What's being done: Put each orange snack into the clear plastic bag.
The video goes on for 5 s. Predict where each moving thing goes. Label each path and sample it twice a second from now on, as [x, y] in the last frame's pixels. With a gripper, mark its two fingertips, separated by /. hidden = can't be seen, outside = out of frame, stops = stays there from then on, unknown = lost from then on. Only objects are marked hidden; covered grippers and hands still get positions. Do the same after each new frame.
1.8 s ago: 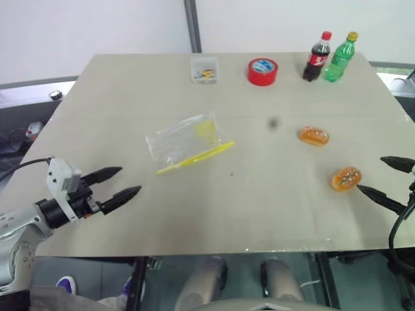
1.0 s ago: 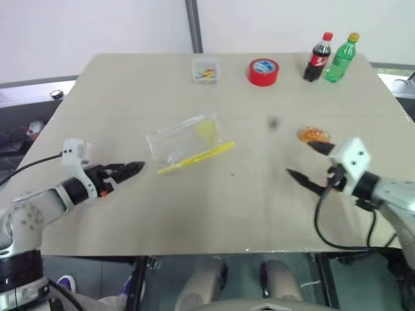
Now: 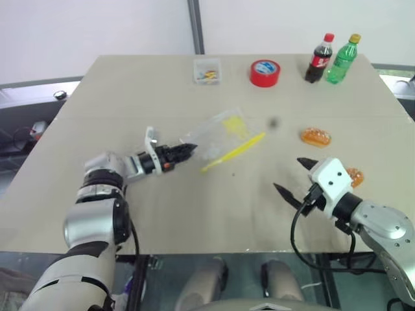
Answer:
clear plastic bag with yellow zipper: [222, 139] [229, 140] [224, 129] [216, 126] [216, 129] [218, 130] [217, 129] [217, 128] [217, 125] [214, 121] [208, 127]
orange sesame bun: [315, 137] [314, 137] [306, 135] [300, 133] stops
orange seeded bun: [349, 179] [347, 179] [339, 175] [333, 172] stops
left gripper: [197, 145]/[193, 153] [203, 146]/[201, 148] [203, 128]/[201, 131] [197, 121]/[196, 124] [193, 133]/[193, 135] [201, 142]/[213, 152] [213, 142]/[227, 155] [219, 140]/[224, 147] [208, 135]/[210, 137] [191, 128]/[194, 130] [194, 133]/[196, 136]
right gripper: [273, 183]/[297, 159] [255, 173]/[275, 144] [240, 158]/[253, 133] [237, 146]/[245, 129] [240, 130]/[245, 122] [239, 119]/[242, 115] [237, 117]/[239, 115] [235, 117]/[238, 115] [241, 120]/[244, 117] [252, 130]/[255, 126] [228, 134]/[230, 131]

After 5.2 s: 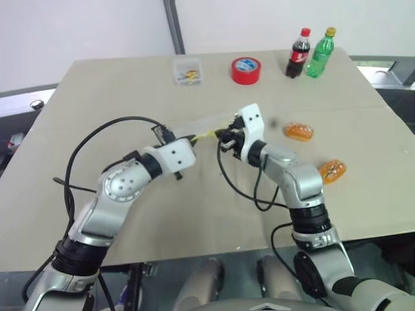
clear plastic bag with yellow zipper: [206, 130] [204, 136] [207, 133] [211, 126] [210, 126] [213, 127] [214, 132] [213, 137] [211, 143] [220, 135] [228, 134]
orange sesame bun: [298, 132] [297, 132] [297, 132] [298, 132] [298, 132] [299, 129] [284, 130] [257, 133] [230, 136] [237, 133] [241, 133]
left gripper: [196, 135]/[197, 139] [189, 142]/[191, 146] [188, 141]/[190, 144] [187, 134]/[189, 137] [187, 131]/[189, 134] [191, 136]/[193, 139] [196, 143]/[198, 146] [201, 152]/[202, 155] [206, 161]/[207, 165] [203, 145]/[205, 147] [209, 138]/[211, 141]
right gripper: [215, 133]/[217, 131] [228, 144]/[231, 141] [229, 147]/[235, 135] [232, 144]/[243, 116] [287, 141]/[300, 124] [295, 139]/[307, 123] [279, 140]/[288, 126] [254, 143]/[260, 131] [228, 146]/[233, 135] [246, 140]/[264, 131] [306, 147]/[335, 148]

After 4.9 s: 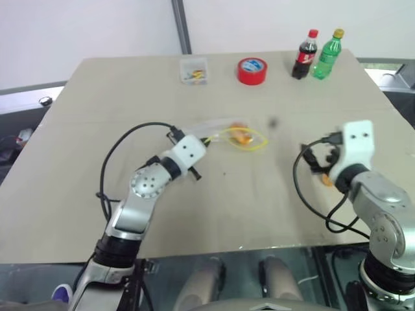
clear plastic bag with yellow zipper: [227, 134] [231, 134] [229, 134] [220, 137] [206, 147] [200, 152] [198, 150] [203, 144] [208, 140] [218, 132] [228, 133]
orange sesame bun: [241, 133] [244, 131] [242, 131] [237, 133] [226, 139] [219, 141] [217, 141] [218, 137] [219, 135] [232, 129] [243, 130]
orange seeded bun: [336, 174] [336, 174] [317, 169] [247, 157] [227, 149] [217, 147] [211, 151] [215, 145] [215, 141] [216, 132] [222, 130]
left gripper: [208, 138]/[210, 141] [215, 138]/[217, 141] [211, 140]/[213, 143] [208, 146]/[210, 149] [206, 163]/[207, 167] [205, 169]/[206, 173] [200, 161]/[202, 164] [195, 150]/[197, 153] [189, 144]/[193, 146] [191, 134]/[195, 137] [203, 137]/[206, 140]
right gripper: [302, 145]/[331, 145] [326, 156]/[348, 160] [305, 172]/[322, 162] [238, 169]/[254, 154] [221, 162]/[234, 146] [212, 159]/[224, 145] [213, 167]/[219, 144] [231, 164]/[240, 138] [243, 149]/[248, 136] [257, 133]/[259, 128] [273, 148]/[278, 139]

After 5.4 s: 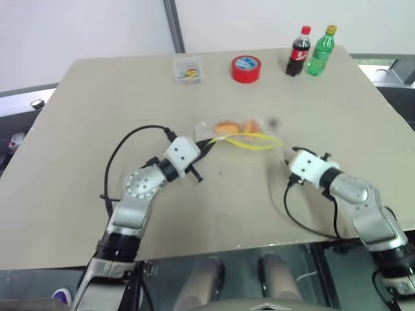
clear plastic bag with yellow zipper: [236, 133] [235, 138] [234, 142] stops
orange sesame bun: [252, 130] [251, 136] [251, 140] stops
orange seeded bun: [227, 129] [226, 134] [227, 137] stops
right gripper: [285, 161]/[292, 148] [249, 157]/[255, 141] [219, 150]/[222, 132] [214, 150]/[217, 131] [214, 149]/[217, 131] [217, 153]/[217, 136] [218, 151]/[217, 140] [217, 149]/[217, 142] [216, 149]/[216, 143] [217, 148]/[216, 143] [238, 146]/[238, 142]

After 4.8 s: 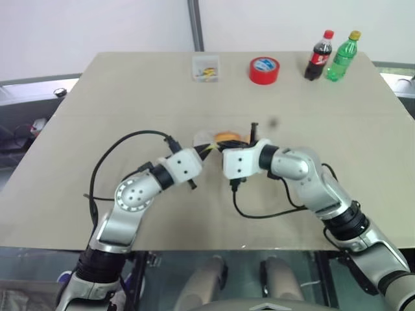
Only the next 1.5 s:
clear plastic bag with yellow zipper: [233, 143] [235, 141] [242, 138] [248, 136]
orange sesame bun: [252, 142] [253, 142] [257, 136] [263, 133]
orange seeded bun: [228, 138] [227, 138] [233, 135] [241, 132]
right gripper: [218, 148]/[217, 143] [268, 144]/[270, 141] [282, 144]/[284, 140] [292, 148]/[294, 143]

